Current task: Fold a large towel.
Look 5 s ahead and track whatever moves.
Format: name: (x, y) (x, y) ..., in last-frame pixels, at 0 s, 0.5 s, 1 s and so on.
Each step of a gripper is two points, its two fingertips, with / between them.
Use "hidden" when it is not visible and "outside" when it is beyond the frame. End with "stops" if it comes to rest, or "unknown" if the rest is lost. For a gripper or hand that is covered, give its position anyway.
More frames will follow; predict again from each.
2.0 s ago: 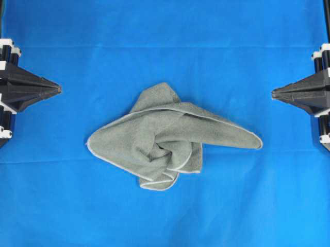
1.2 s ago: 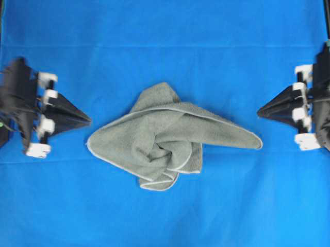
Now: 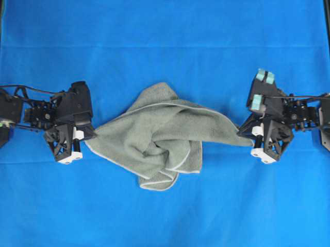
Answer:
grey towel: (163, 134) (166, 112) (151, 69) (135, 26) (144, 33) (169, 78) (183, 96) (182, 70) (183, 91) (183, 101) (183, 102)
robot's left gripper: (96, 133)/(96, 136) (81, 97)/(80, 102) outside outside outside outside (65, 4)/(68, 7) outside (86, 73)/(87, 76) (96, 132)/(97, 136) (96, 126)/(100, 151)
robot's right gripper: (238, 138)/(240, 129) (256, 110)/(256, 99) outside outside outside outside outside outside (292, 64)/(299, 56) (276, 120)/(280, 112) (269, 129)/(273, 120)

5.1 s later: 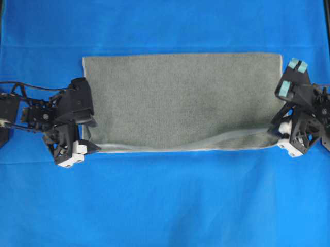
grey towel: (183, 102) (183, 102) (184, 102) (184, 102) (184, 98) (182, 81) (186, 77) (184, 86) (212, 92) (265, 102) (206, 108)
robot's left gripper: (96, 124)/(99, 152) (95, 71)/(101, 100) (102, 48)/(108, 75) (100, 60)/(102, 69) (93, 58)/(93, 62) (82, 57)/(82, 63) (112, 119)/(110, 125) (161, 170)/(158, 176) (232, 192)/(230, 199) (258, 204)/(256, 211) (157, 193)/(156, 198)
robot's right gripper: (267, 136)/(275, 117) (267, 94)/(283, 66) (262, 67)/(281, 42) (259, 62)/(269, 48) (269, 54)/(275, 46) (282, 54)/(288, 44) outside outside outside outside (178, 12)/(183, 4)

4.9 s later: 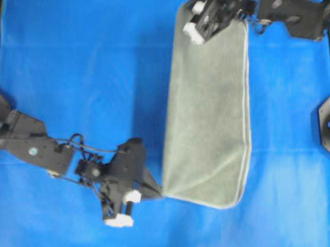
grey towel: (208, 108) (197, 109) (194, 106) (193, 107) (192, 108) (191, 108) (190, 107) (186, 105) (181, 104) (177, 105) (178, 113)
robot's left gripper: (162, 195)/(161, 200) (161, 181)/(159, 199) (144, 166)/(135, 201) (128, 67)/(129, 103) (137, 21)/(148, 47) (153, 12)/(164, 31) (157, 20)/(159, 24) outside outside (120, 76)/(121, 81) (129, 135)/(128, 139)
robot's right gripper: (183, 11)/(189, 2) (169, 17)/(174, 6) (169, 22)/outside (209, 35)/(225, 2) (234, 33)/(253, 9) (226, 32)/(244, 12) (228, 25)/(234, 17) outside outside (231, 80)/(235, 69) (226, 120)/(229, 110)

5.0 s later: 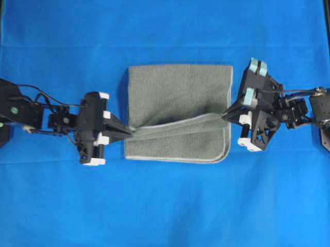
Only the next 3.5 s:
robot's left gripper: (129, 135)/(128, 139) (132, 130)/(131, 146) (119, 117)/(114, 151) (65, 87)/(59, 127) (43, 77)/(43, 113) (44, 77)/(43, 113) (45, 88)/(41, 123) (45, 88)/(41, 123)
robot's right gripper: (226, 120)/(229, 110) (221, 136)/(227, 111) (224, 152)/(228, 119) (267, 107)/(273, 67) (289, 99)/(296, 64) (286, 100)/(294, 67) stops

